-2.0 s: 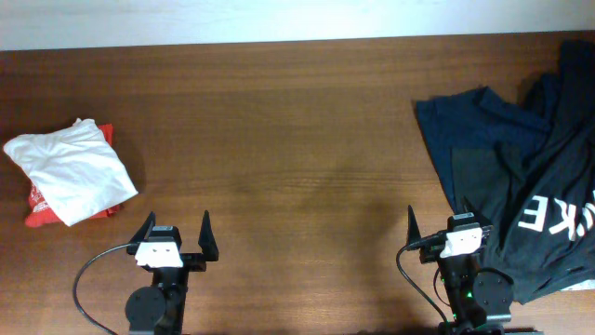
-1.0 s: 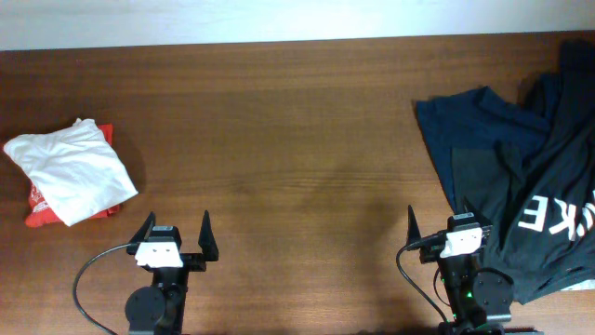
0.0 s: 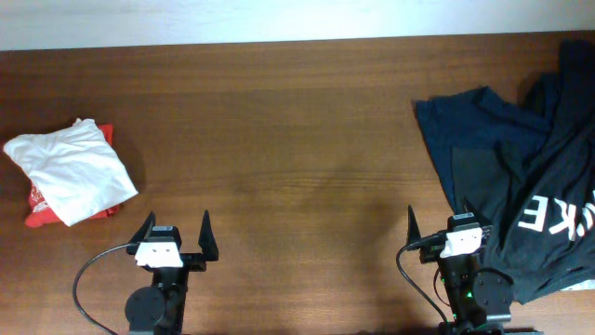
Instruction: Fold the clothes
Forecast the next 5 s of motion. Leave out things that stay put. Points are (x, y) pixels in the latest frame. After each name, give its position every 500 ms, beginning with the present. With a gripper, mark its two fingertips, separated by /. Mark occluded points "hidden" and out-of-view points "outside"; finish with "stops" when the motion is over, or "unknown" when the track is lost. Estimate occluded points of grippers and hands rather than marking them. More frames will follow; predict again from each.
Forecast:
dark Nike T-shirt: (537, 197) (537, 197) (537, 197) (537, 197) (537, 196) (536, 190) (437, 160) (417, 171) (417, 171) (400, 168) (314, 158)
navy blue garment: (519, 177) (519, 177) (519, 177) (519, 177) (519, 177) (519, 177) (504, 186) (502, 188) (502, 188) (501, 188) (496, 189)
robot's left gripper: (155, 214)/(205, 213) (153, 213)/(204, 213) (157, 187)/(207, 188) (160, 188)/(209, 188) (160, 188)/(209, 188) (160, 188)/(209, 188) (160, 188)/(210, 188) (192, 188)/(234, 190) (266, 201)/(295, 191) (269, 167)/(269, 167) (178, 187)/(210, 165)
robot's right gripper: (411, 207)/(461, 198) (416, 209)/(464, 205) (414, 171)/(461, 169) (487, 143)/(528, 156) (503, 154)/(522, 162) (504, 139)/(505, 139) (278, 134)/(284, 131) (401, 134)/(440, 132) (430, 143)/(470, 148) (432, 144)/(472, 149) (439, 144)/(480, 150)

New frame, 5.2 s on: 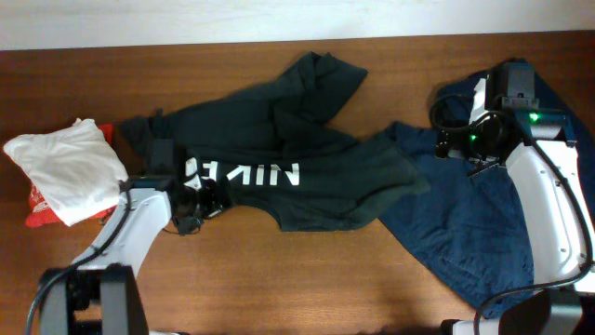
dark Nike T-shirt: (279, 154) (268, 153) (257, 153) (251, 153) (251, 153) (240, 160) (237, 162) (238, 163) (229, 171) stops
navy blue garment: (494, 189) (492, 189) (491, 189) (490, 189) (490, 189) (488, 189) (488, 189) (488, 189) (489, 189) (506, 192) (522, 195)
robot's left gripper: (203, 216)/(238, 197) (199, 219)/(199, 219) (164, 202)/(203, 179) (237, 228)/(271, 221) (258, 223)/(268, 217) (176, 259)/(206, 228) (212, 237)/(239, 218) (226, 237)/(226, 237) (162, 250)/(162, 250) (161, 247)/(161, 247) (160, 245)/(160, 245)
robot's right gripper: (439, 144)/(480, 150) (440, 145)/(482, 152) (442, 159)/(442, 159) (406, 173)/(409, 174) (406, 173)/(409, 174) (407, 174)/(411, 174) (407, 173)/(411, 173) (406, 174)/(409, 174) (363, 182)/(365, 181) (475, 166)/(478, 167) (353, 122)/(362, 121)

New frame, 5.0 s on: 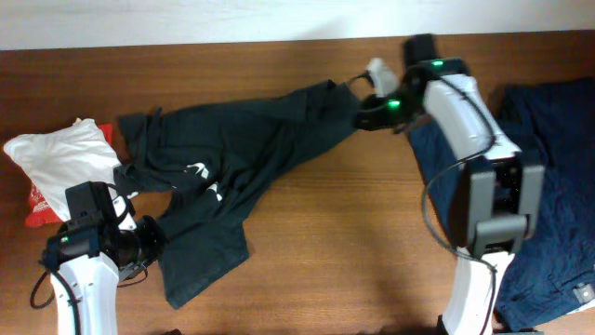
dark Nike T-shirt: (228, 171) (229, 168) (231, 165) (233, 160) (234, 160) (234, 160) (237, 159) (242, 158) (244, 157) (244, 157) (243, 149)
robot's left gripper: (160, 245)/(160, 245) (160, 245)/(160, 245) (160, 244)/(160, 244) (158, 240)/(158, 240) (158, 239)/(158, 239) (158, 239)/(158, 239) (155, 232)/(155, 232) (155, 231)/(155, 231) (155, 231)/(155, 231) (155, 230)/(155, 230) (127, 176)/(127, 176)
robot's right gripper: (353, 122)/(362, 121) (300, 111)/(317, 108) (293, 54)/(294, 54) (334, 80)/(365, 80) (328, 97)/(349, 99) (331, 93)/(345, 94) (373, 111)/(373, 111) (394, 154)/(394, 154) (387, 167)/(416, 171) (379, 172)/(393, 174) (414, 128)/(414, 128)

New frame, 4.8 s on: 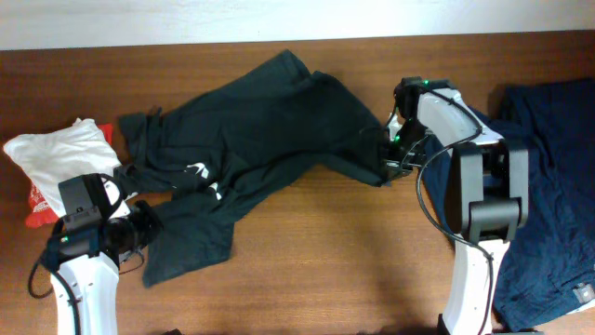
dark Nike T-shirt: (244, 156) (242, 138) (288, 112) (268, 70) (261, 53) (298, 132) (301, 158) (293, 149) (290, 136) stops
robot's left gripper: (153, 224)/(153, 224) (94, 114)/(94, 114) (16, 57)/(16, 57) outside (138, 90)/(138, 90) (180, 214)/(180, 214) (161, 247)/(161, 247) (159, 216)/(159, 216) (163, 162)/(163, 162) (164, 146)/(181, 135) (220, 189)/(243, 191)
robot's right gripper: (385, 177)/(386, 177) (458, 81)/(459, 81) (555, 18)/(556, 18) outside (464, 74)/(465, 74) (439, 196)/(439, 196) (466, 227)/(466, 227) (456, 208)/(456, 208) (437, 149)/(438, 150) (424, 133)/(443, 137) (435, 179)/(453, 184)

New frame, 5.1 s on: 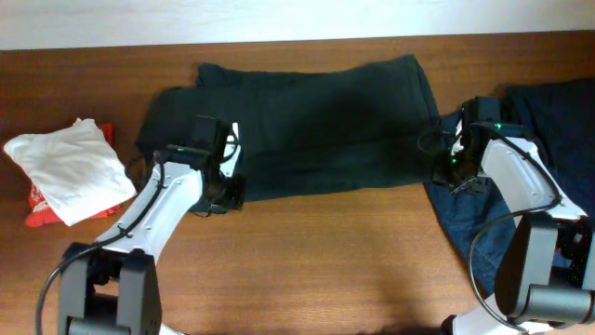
navy blue garment: (522, 195) (522, 195) (522, 195) (522, 195) (522, 195) (522, 195) (522, 195) (522, 195) (522, 195) (522, 195) (547, 218)
robot's left gripper: (220, 194)/(242, 196) (225, 204)/(225, 204) (195, 169)/(223, 171) (223, 179)/(240, 174) (216, 148)/(216, 148) (165, 158)/(194, 146) (188, 201)/(215, 191) stops
robot's right gripper: (434, 179)/(454, 184) (434, 179)/(454, 184) (436, 183)/(454, 188) (436, 146)/(454, 151) (436, 148)/(454, 152) (435, 142)/(453, 147) (420, 141)/(428, 144) (419, 132)/(421, 133) (414, 100)/(427, 107) (447, 149)/(449, 150) (541, 179)/(544, 183)

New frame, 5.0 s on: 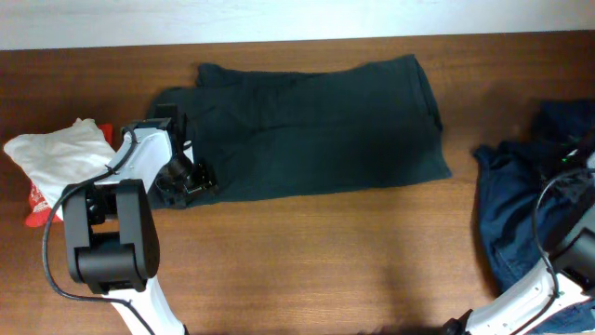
dark Nike T-shirt: (293, 132) (293, 133) (297, 139) (299, 150) (301, 161) (302, 170) (303, 170) (305, 176) (305, 177) (301, 187) (303, 200)
robot's left gripper: (188, 201)/(216, 190) (187, 201)/(218, 189) (187, 202)/(214, 192) (182, 250)/(207, 236) (174, 128)/(206, 120) (195, 107)/(214, 103) (206, 107)/(206, 107) (206, 142)/(206, 142) (206, 142)/(206, 142) (196, 146)/(196, 146) (187, 193)/(187, 193)
robot's right gripper: (541, 179)/(544, 183) (425, 161)/(448, 166) (440, 182)/(441, 182) (453, 215)/(453, 215) (446, 161)/(475, 173) (445, 161)/(474, 173) (431, 102)/(456, 109) (402, 85)/(425, 89) (412, 87)/(414, 87) (439, 122)/(439, 122) (452, 162)/(452, 162)

